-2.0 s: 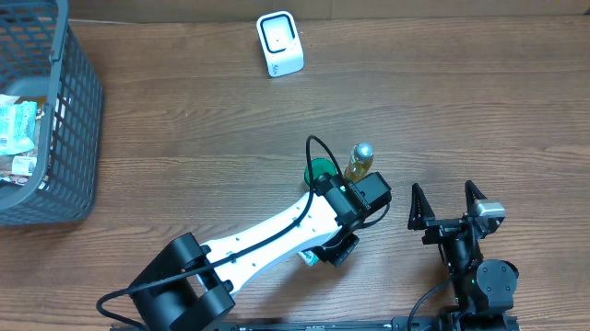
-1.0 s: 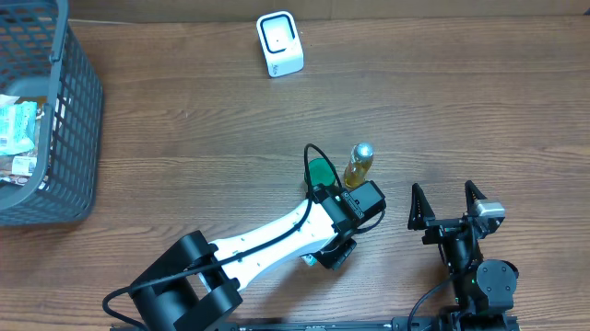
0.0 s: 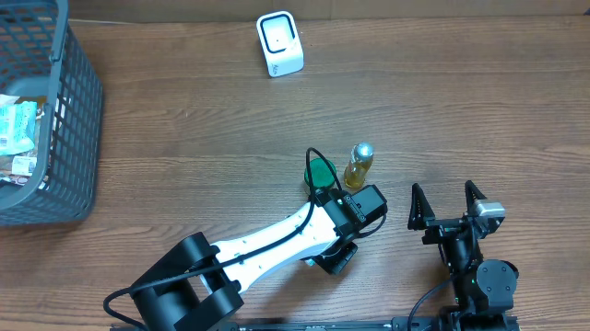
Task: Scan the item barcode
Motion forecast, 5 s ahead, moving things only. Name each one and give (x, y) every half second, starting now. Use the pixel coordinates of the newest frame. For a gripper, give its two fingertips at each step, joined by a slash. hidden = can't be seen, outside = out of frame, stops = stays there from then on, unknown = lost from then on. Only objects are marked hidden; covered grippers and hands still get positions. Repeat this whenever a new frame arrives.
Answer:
robot's left gripper: (315, 251)/(329, 262) (311, 254)/(326, 266) (307, 251)/(324, 264) (321, 259)/(321, 259) (309, 245)/(319, 253) (314, 251)/(330, 266) (326, 262)/(342, 283) (319, 248)/(339, 272) (306, 242)/(325, 261) stops

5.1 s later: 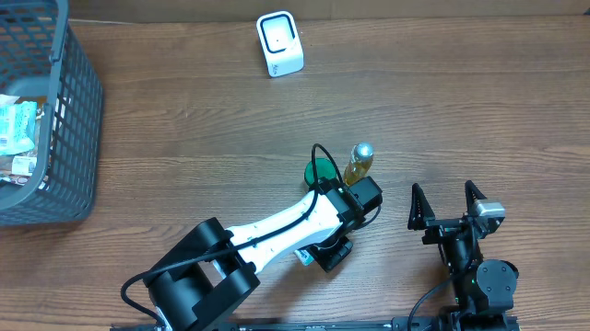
small teal and white tissue pack: (303, 250) (302, 250) (302, 250) (302, 250) (302, 251) hidden (292, 195) (290, 186) (288, 180) (288, 186) (288, 187)
robot's left gripper: (307, 243)/(326, 262) (304, 244)/(323, 264) (303, 245)/(320, 261) (304, 246)/(314, 255) (302, 251)/(315, 265) (302, 257)/(303, 258) (295, 211)/(295, 211) (288, 190)/(289, 190) (282, 181)/(282, 181) (284, 189)/(285, 189) (282, 192)/(283, 192)

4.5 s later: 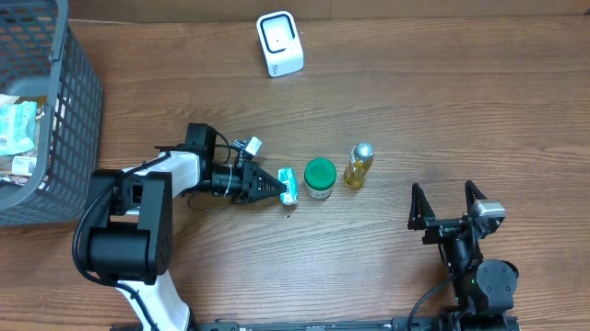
robot's left gripper: (284, 189)/(284, 189) (282, 192)/(283, 192) (290, 193)/(291, 193) (287, 196)/(293, 190) (285, 192)/(293, 182) (277, 162)/(287, 155) (197, 62)/(236, 56) outside outside outside outside

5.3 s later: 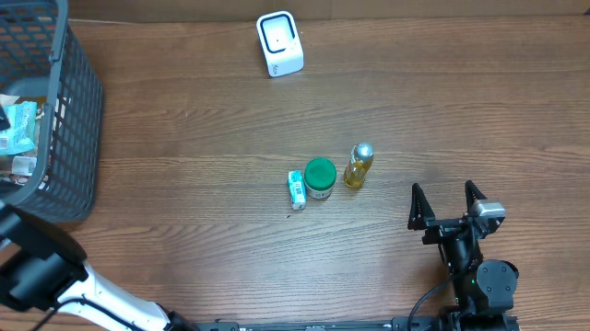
teal wipes packet: (16, 128) (16, 128) (16, 128) (17, 128) (21, 132) (23, 132) (25, 131) (28, 130) (28, 128) (17, 116) hidden
brown and white snack pouch: (17, 141) (17, 141) (17, 141) (17, 141) (18, 142) (19, 143) (20, 143) (20, 143) (20, 143) (18, 134) (10, 104)
robot's left gripper: outside/(3, 115) outside/(37, 130) outside/(42, 126) (2, 135)/(37, 132) (8, 139)/(36, 136) outside/(39, 134) outside/(46, 134) (16, 145)/(57, 141) (27, 144)/(48, 142) (18, 139)/(38, 133) outside

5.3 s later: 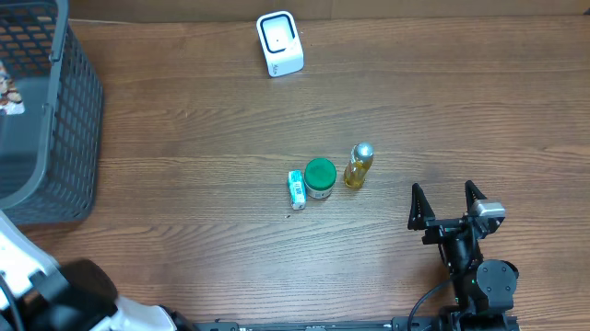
teal wipes packet: hidden (43, 36) (127, 76) (154, 122) (165, 150) (168, 158) (167, 153) (162, 144) (157, 133) (199, 168) (231, 189)
brown and white snack pouch: (3, 83) (73, 64) (140, 109) (164, 148) (173, 174) (171, 180) (171, 180) (172, 181) (172, 181) (171, 181) (166, 179)
robot's left gripper: outside (65, 62)/(96, 59) (124, 108)/(147, 105) (155, 151)/(174, 148) (155, 176)/(172, 172) (141, 175)/(184, 169) (140, 166)/(183, 160) (156, 162)/(181, 158) (147, 139)/(166, 136) (195, 170)/(213, 170) (222, 189)/(240, 189)

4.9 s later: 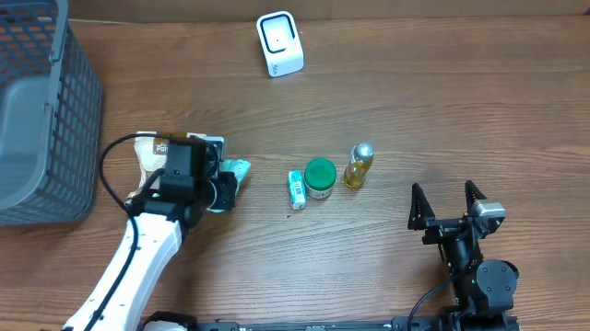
teal wipes packet: (229, 186) (238, 200) (242, 205) stops
robot's left gripper: (218, 185)/(235, 185) (221, 194)/(262, 194) (231, 189)/(252, 190) (234, 208)/(251, 209) (232, 209)/(247, 210) (225, 208)/(239, 210) (225, 211)/(240, 212) (224, 211)/(243, 213) (233, 184)/(237, 184) (244, 198)/(244, 198) (214, 147)/(216, 147)

